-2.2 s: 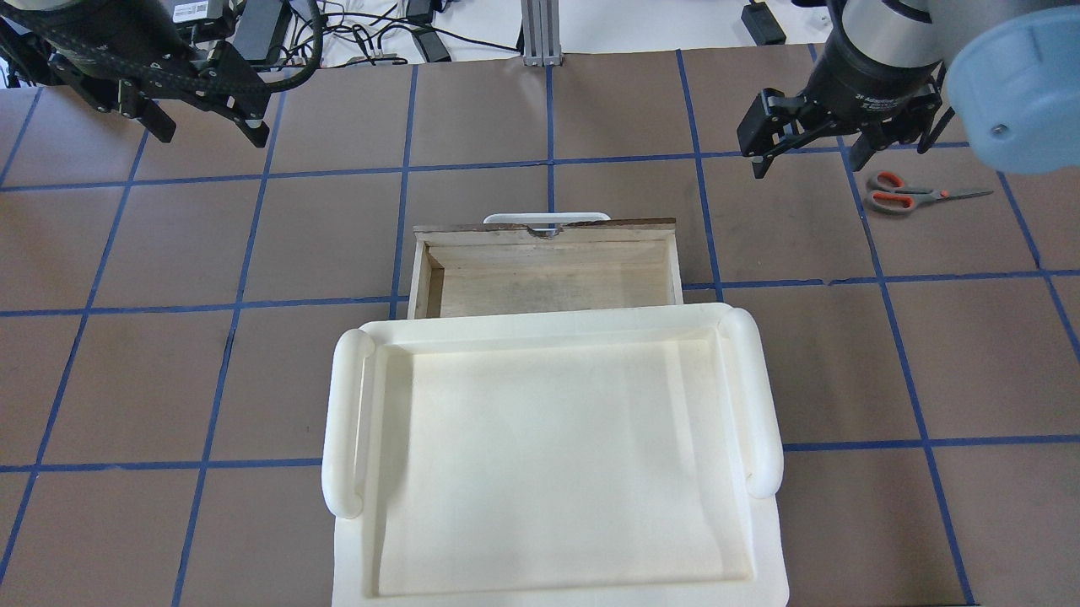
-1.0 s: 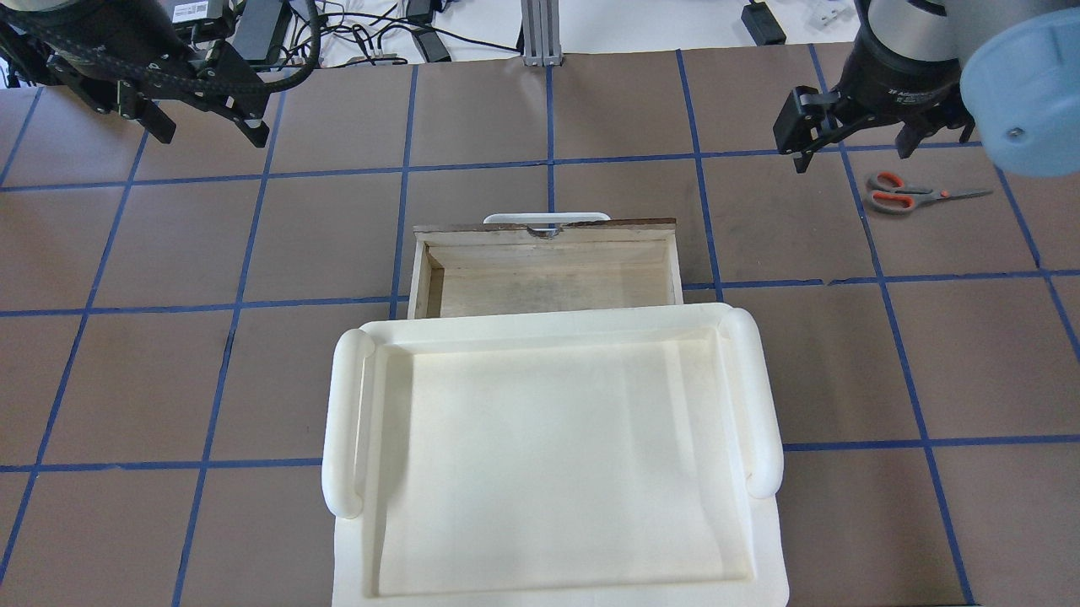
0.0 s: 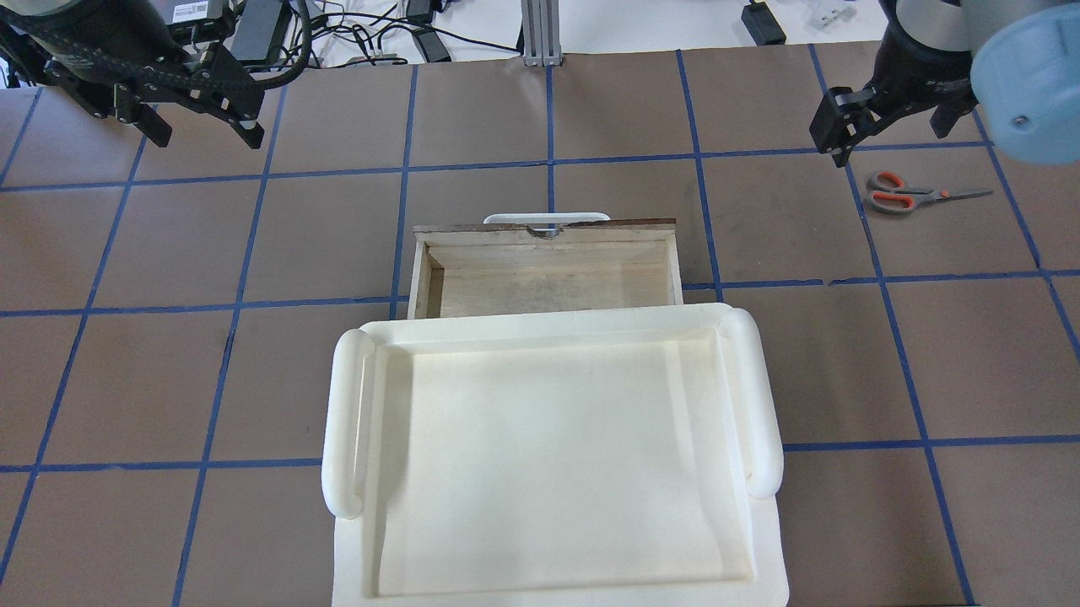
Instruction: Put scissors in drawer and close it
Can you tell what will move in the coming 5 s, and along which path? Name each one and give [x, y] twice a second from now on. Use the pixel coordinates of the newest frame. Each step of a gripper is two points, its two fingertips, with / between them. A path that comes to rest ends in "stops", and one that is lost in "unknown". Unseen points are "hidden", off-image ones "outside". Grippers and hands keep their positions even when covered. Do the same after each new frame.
robot's right gripper: [847, 158]/[937, 129] [906, 175]/[971, 135] [907, 202]/[950, 161] [901, 207]/[921, 160] [948, 213]/[952, 163] [957, 211]/[952, 161] [948, 210]/[940, 162] [937, 209]/[929, 163] [930, 213]/[923, 172] [932, 201]/[926, 182] [925, 194]/[920, 175]

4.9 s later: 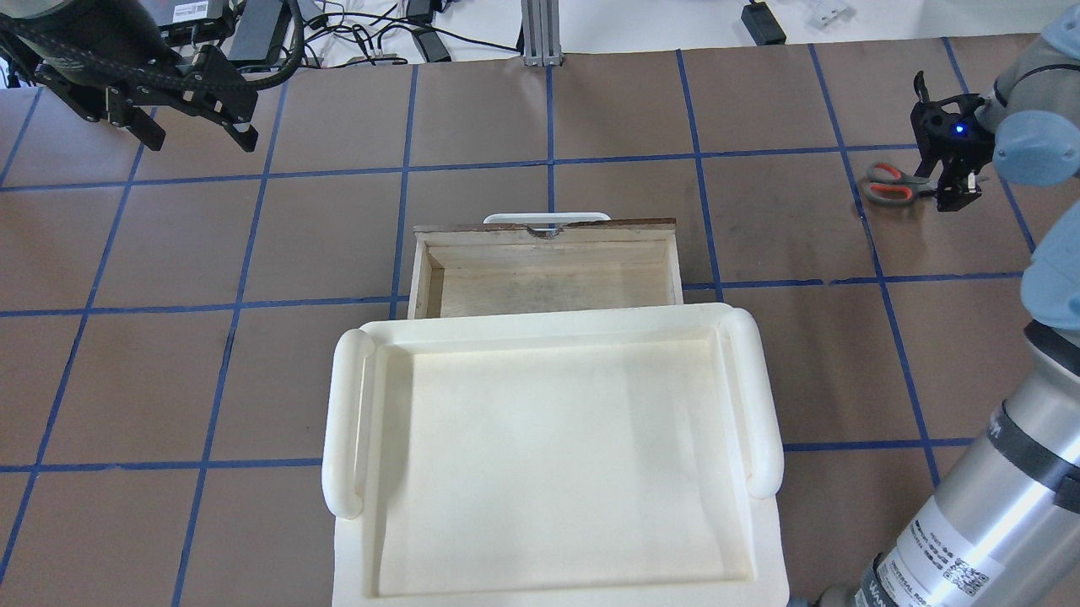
orange and grey scissors: [920, 185] [912, 162] [874, 150] [785, 161] [696, 171] [607, 210] [579, 249] [565, 271] [555, 286] [552, 295] [559, 300]
robot's left gripper: [164, 143]/[251, 143] [164, 143]/[251, 143] [163, 143]/[250, 143] [160, 148]/[248, 148] [166, 154]/[255, 146] [176, 157]/[265, 149] [185, 166]/[275, 159] stops
robot's right gripper: [926, 196]/[921, 177] [924, 176]/[918, 156] [896, 157]/[890, 136] [806, 159]/[797, 137] [689, 191]/[682, 168] [618, 226]/[614, 202] [589, 266]/[585, 241] [573, 293]/[570, 269] [563, 308]/[559, 285] [561, 312]/[558, 289] [560, 311]/[555, 280]

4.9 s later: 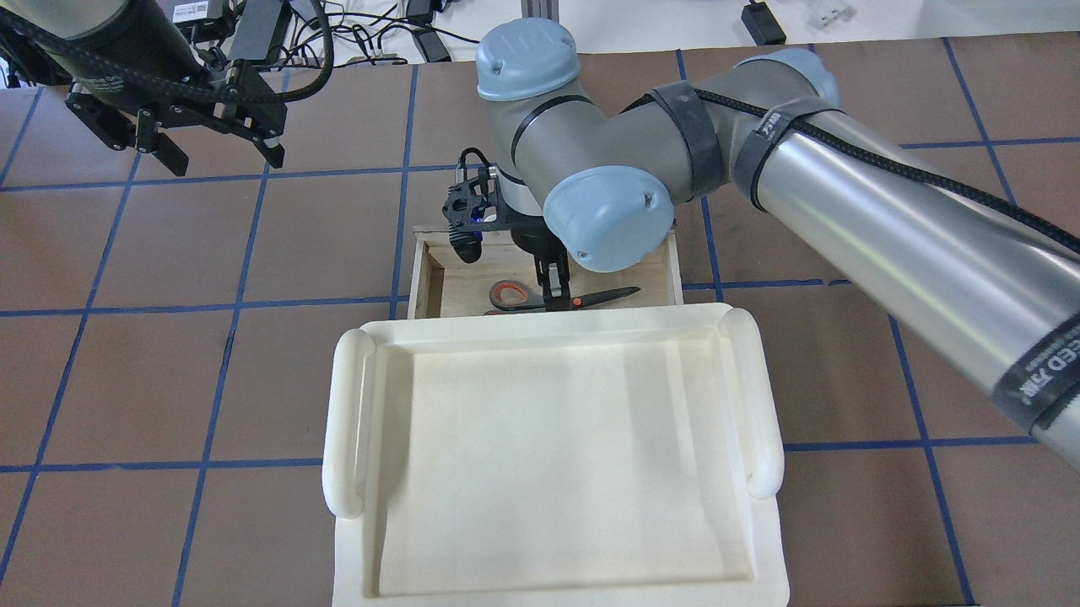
robot's left gripper: [189, 168]/[278, 160] [189, 169]/[278, 161] [226, 153]/[312, 144] [292, 131]/[372, 125] [323, 105]/[399, 102] [363, 108]/[434, 104] [428, 136]/[493, 137] [447, 175]/[510, 177] [468, 190]/[529, 193] [477, 200]/[536, 203] [477, 208]/[537, 212]
robot's right gripper: [560, 312]/[556, 284] [558, 280]/[568, 219] [615, 190]/[677, 152] [678, 145]/[754, 128] [737, 119]/[817, 109] [752, 120]/[836, 110] [755, 117]/[840, 107] [757, 115]/[842, 105] [772, 113]/[858, 103] [781, 112]/[868, 101] [783, 112]/[871, 101]

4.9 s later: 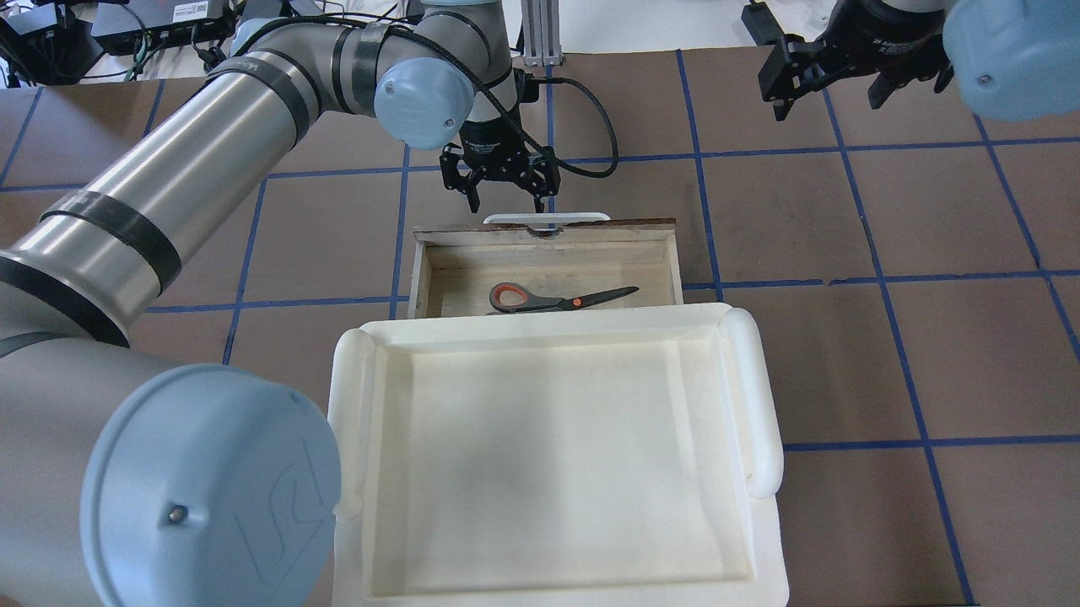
wooden drawer with white handle: [545, 280] [545, 285] [545, 294] [543, 307] [540, 322] [540, 346] [541, 367] [542, 374] hidden hidden hidden
robot's left gripper: [478, 207]/[537, 211] [476, 217]/[537, 221] [476, 226]/[538, 231] [470, 240]/[533, 245] [463, 252]/[528, 258] [457, 271]/[523, 278] [449, 290]/[517, 298] [444, 305]/[513, 313] [437, 319]/[508, 327] [435, 329]/[506, 337] [431, 330]/[503, 339]

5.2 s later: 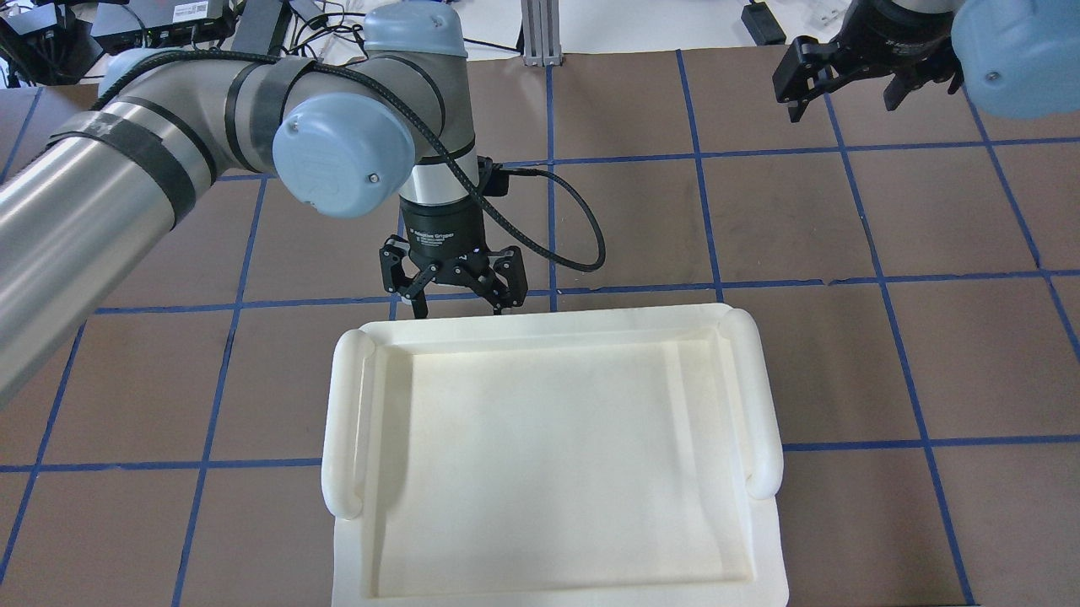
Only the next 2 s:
robot's left gripper: [426, 318]/[499, 326] [379, 249]/[457, 251] [302, 195]/[386, 189] [264, 204]/[353, 196] [243, 207]/[334, 200]

